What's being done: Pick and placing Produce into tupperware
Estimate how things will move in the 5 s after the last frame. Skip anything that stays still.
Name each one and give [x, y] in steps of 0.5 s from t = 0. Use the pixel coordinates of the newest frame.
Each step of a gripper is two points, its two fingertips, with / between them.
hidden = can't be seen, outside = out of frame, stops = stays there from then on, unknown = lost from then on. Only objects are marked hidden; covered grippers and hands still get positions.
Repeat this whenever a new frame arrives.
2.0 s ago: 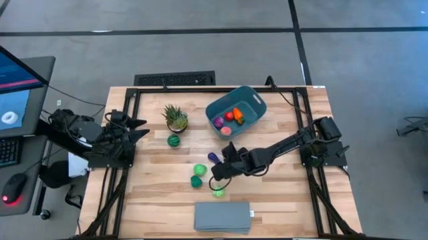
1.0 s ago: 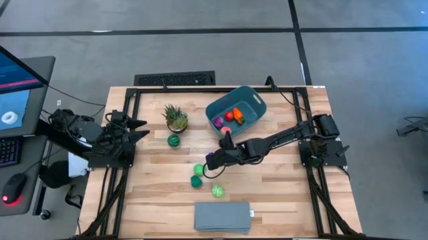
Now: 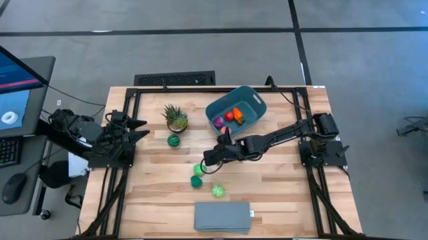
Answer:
robot's left gripper: [148, 123]/[150, 131] [149, 125]/[151, 134] [149, 126]/[151, 135] [150, 130]/[150, 140] stops

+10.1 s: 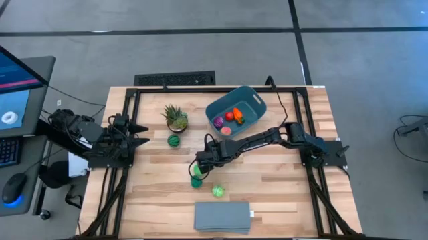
robot's right gripper: [211, 164]/[221, 159] [211, 164]/[221, 160] [211, 164]/[221, 160] [213, 163]/[219, 161] [214, 162]/[218, 161] [213, 163]/[217, 162] [213, 165]/[217, 164] [214, 161]/[218, 160] [214, 150]/[218, 149] [226, 139]/[230, 138] [234, 126]/[238, 125]

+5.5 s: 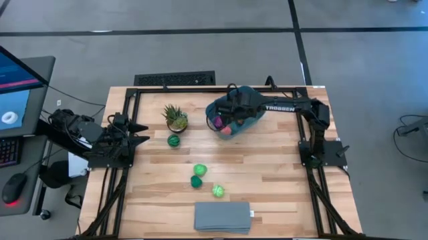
robot's left gripper: [149, 128]/[150, 137] [149, 128]/[150, 137] [149, 125]/[151, 134] [148, 123]/[150, 131] [148, 123]/[150, 131] [148, 123]/[150, 131] [148, 123]/[150, 131] [148, 123]/[150, 132] [151, 137]/[151, 148] [170, 154]/[170, 166] [182, 174]/[182, 186]
robot's right gripper: [239, 112]/[243, 111] [241, 106]/[245, 105] [241, 115]/[245, 114] [240, 113]/[244, 112] [237, 115]/[246, 111] [235, 113]/[245, 108] [241, 123]/[252, 118] [236, 161]/[246, 155] [241, 173]/[249, 166] [261, 164]/[270, 157] [264, 170]/[273, 162]

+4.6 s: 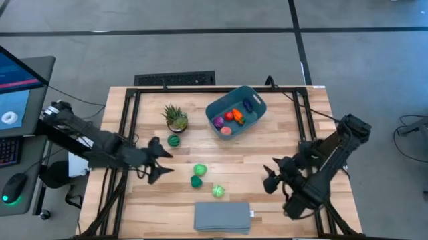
striped green toy watermelon: [174, 141] [174, 141] [174, 141] [174, 141] [174, 141] [174, 141] [175, 142] [176, 143] [178, 145] [180, 146] [185, 149]
robot's left gripper: [173, 157]/[174, 170] [182, 172]/[182, 184] [164, 141]/[171, 152] [164, 139]/[170, 150] [168, 135]/[172, 146] [169, 132]/[174, 146] [172, 133]/[177, 147] [176, 137]/[181, 149] [178, 137]/[182, 150] [179, 138]/[183, 151] [184, 145]/[187, 158]

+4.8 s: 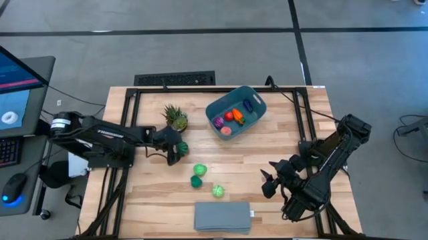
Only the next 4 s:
striped green toy watermelon: [182, 147] [190, 149] [192, 148] [186, 148] [183, 150] [183, 151] [185, 150] [192, 146] [202, 134]
robot's left gripper: [181, 142]/[184, 155] [187, 146]/[190, 158] [192, 141]/[196, 152] [190, 141]/[194, 153] [186, 144]/[189, 156] [185, 144]/[189, 155] [187, 145]/[190, 154] [195, 143]/[197, 152] [209, 130]/[211, 141]

